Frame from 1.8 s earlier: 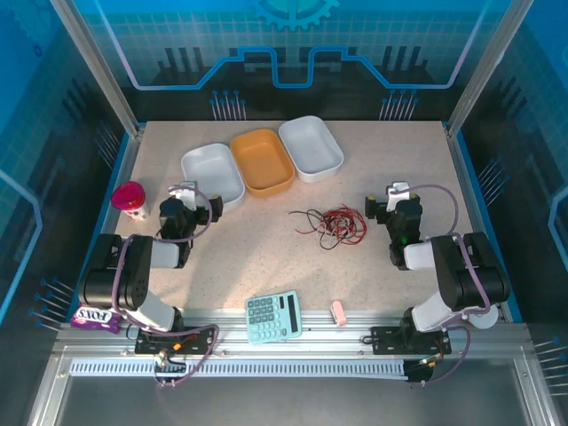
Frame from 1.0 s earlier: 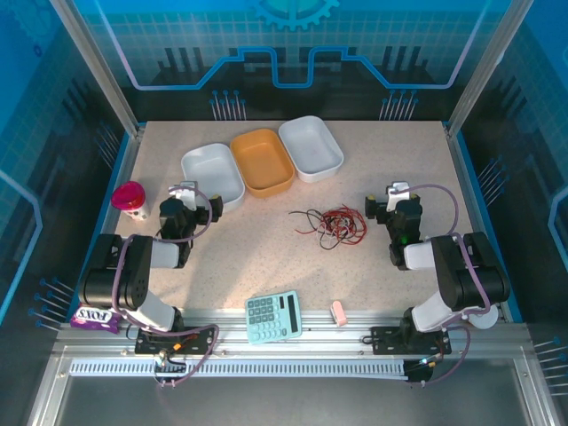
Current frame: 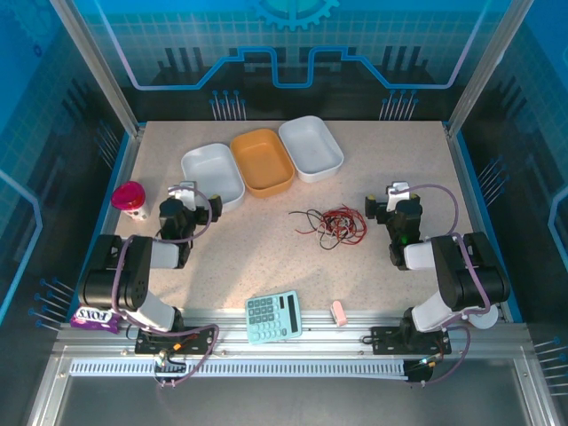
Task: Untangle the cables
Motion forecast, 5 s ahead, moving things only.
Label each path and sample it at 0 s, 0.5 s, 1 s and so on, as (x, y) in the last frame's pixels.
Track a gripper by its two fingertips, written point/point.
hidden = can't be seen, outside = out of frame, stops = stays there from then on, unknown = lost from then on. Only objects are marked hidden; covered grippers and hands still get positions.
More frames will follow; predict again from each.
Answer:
red cable: (350, 224) (350, 224) (350, 224) (350, 224) (350, 224) (350, 224) (350, 224) (353, 224) (353, 209) (356, 182) (363, 156)
robot's left gripper: (186, 196)/(215, 196) (172, 189)/(203, 186) (197, 195)/(226, 192) (271, 208)/(300, 213) (306, 221)/(326, 225) (315, 229)/(324, 230) (318, 229)/(318, 229) (295, 227)/(295, 227) (286, 222)/(286, 222) stops
robot's right gripper: (373, 196)/(404, 195) (374, 196)/(406, 195) (388, 186)/(421, 191) (378, 221)/(398, 226) (367, 228)/(381, 233) (360, 223)/(374, 229) (362, 227)/(365, 228) (372, 225)/(373, 225) (370, 203)/(370, 203) (377, 166)/(378, 166) (390, 125)/(390, 125)

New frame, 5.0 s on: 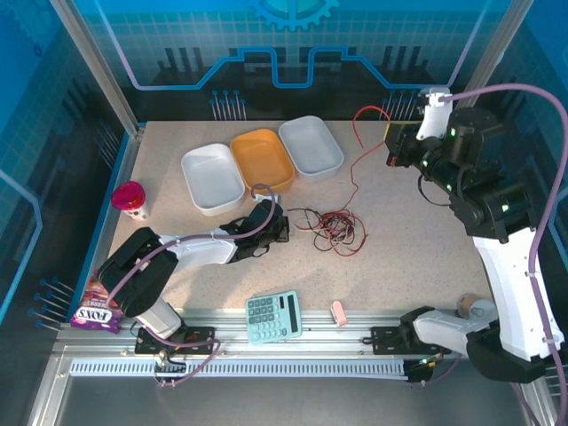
red cable: (363, 156) (363, 121) (361, 119) (362, 158) (389, 161) (391, 157) (399, 152) (435, 137) (401, 121) (347, 97) (311, 88)
robot's left gripper: (284, 224)/(284, 224) (285, 224)/(285, 224) (286, 224)/(286, 223) (286, 224)/(287, 224) (286, 220)/(301, 221) (319, 204)/(335, 216) (327, 216)/(327, 216) (321, 217)/(322, 218) (308, 211)/(326, 221) (267, 203)/(296, 210) (240, 213)/(270, 218)
robot's right gripper: (390, 126)/(390, 126) (392, 75)/(393, 75) (385, 53)/(385, 53) (389, 132)/(390, 132) (426, 128)/(427, 128) (421, 126)/(421, 126) (424, 126)/(424, 126) (476, 109)/(477, 109) (432, 96)/(433, 96) (370, 56)/(371, 56) (327, 49)/(327, 49)

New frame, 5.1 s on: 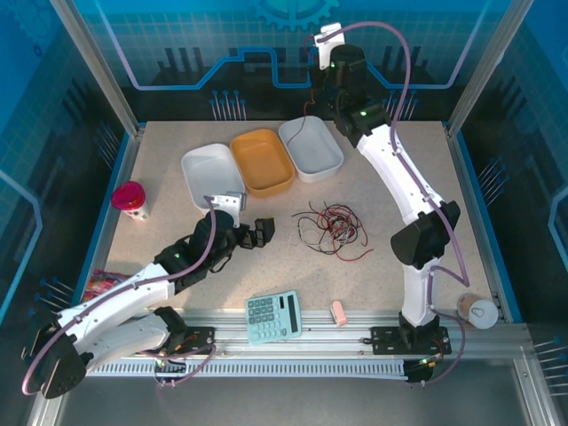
red cable: (307, 87) (315, 126) (312, 142) (312, 152) stops
robot's left gripper: (239, 214)/(269, 218) (236, 217)/(266, 220) (234, 222)/(264, 224) (233, 225)/(263, 226) (232, 225)/(263, 226) (234, 226)/(264, 227) (238, 227)/(268, 229) (245, 229)/(274, 231) (282, 217)/(307, 221) (314, 211)/(324, 215) (319, 216)/(324, 219)
robot's right gripper: (325, 51)/(325, 51) (323, 87)/(323, 87) (314, 126)/(314, 126) (313, 139)/(313, 138) (321, 142)/(322, 142) (314, 152)/(318, 151) (314, 134)/(327, 133) (338, 161)/(354, 161) (367, 207)/(385, 210) (372, 219)/(395, 226) (370, 219)/(400, 230)

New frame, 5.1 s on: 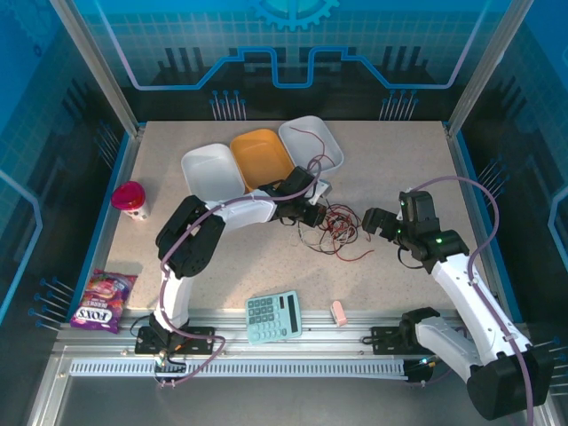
red cable: (340, 219) (334, 211) (328, 203) (322, 186) (320, 138) (309, 126) (305, 136) (306, 138) (310, 146) stops
robot's left gripper: (322, 218)/(322, 218) (325, 211)/(325, 211) (320, 198)/(320, 199) (308, 185)/(309, 186) (299, 133)/(300, 133) (300, 109)/(300, 109) (295, 122)/(296, 122) (296, 123)/(296, 123) (310, 137)/(310, 137) (316, 149)/(316, 149) (315, 156)/(317, 158)
robot's right gripper: (370, 219)/(400, 230) (363, 221)/(391, 232) (361, 218)/(388, 229) (360, 218)/(387, 229) (362, 219)/(389, 230) (364, 221)/(392, 232) stops

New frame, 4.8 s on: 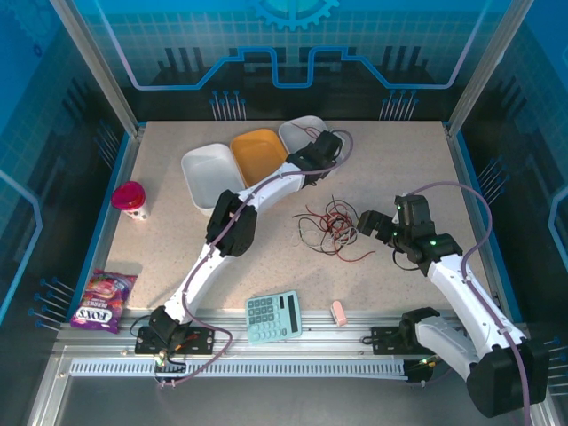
red cable: (343, 239) (343, 239) (343, 239) (343, 239) (343, 239) (343, 239) (343, 239) (342, 239) (340, 234) (338, 222) (338, 199)
robot's left gripper: (317, 155)/(317, 155) (312, 152)/(319, 158) (307, 125)/(328, 140) (277, 131)/(309, 142) (246, 183)/(278, 184) (234, 212)/(263, 209) (235, 214)/(264, 209) (233, 213)/(262, 208) (233, 213)/(262, 207) (235, 213)/(263, 207) (238, 213)/(266, 208)
robot's right gripper: (365, 221)/(393, 233) (365, 222)/(393, 233) (365, 221)/(393, 233) (361, 230)/(389, 237) (348, 246)/(364, 246) (340, 261)/(350, 259) (337, 257)/(344, 254) (332, 254)/(339, 252) (332, 247)/(333, 247) (332, 228)/(333, 228) (340, 212)/(340, 212)

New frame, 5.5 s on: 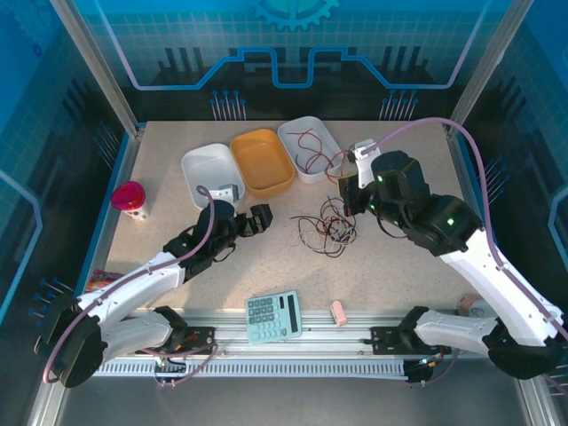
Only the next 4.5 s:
red cable: (339, 172) (331, 160) (324, 147) (319, 147) (315, 150) (311, 153) stops
robot's left gripper: (239, 213)/(266, 208) (242, 218)/(269, 213) (240, 221)/(267, 216) (240, 226)/(266, 221) (238, 227)/(264, 222) (237, 228)/(264, 223) (237, 229)/(264, 223) (237, 229)/(264, 224) (248, 233)/(274, 229) (275, 239)/(301, 242)
robot's right gripper: (342, 180)/(343, 180) (330, 153)/(330, 153) (324, 134)/(324, 134) (309, 129)/(309, 129) (303, 134)/(304, 134) (300, 139)/(302, 138) (300, 143)/(310, 141) (318, 148)/(329, 147) (341, 190)/(354, 192) (343, 206)/(354, 209)

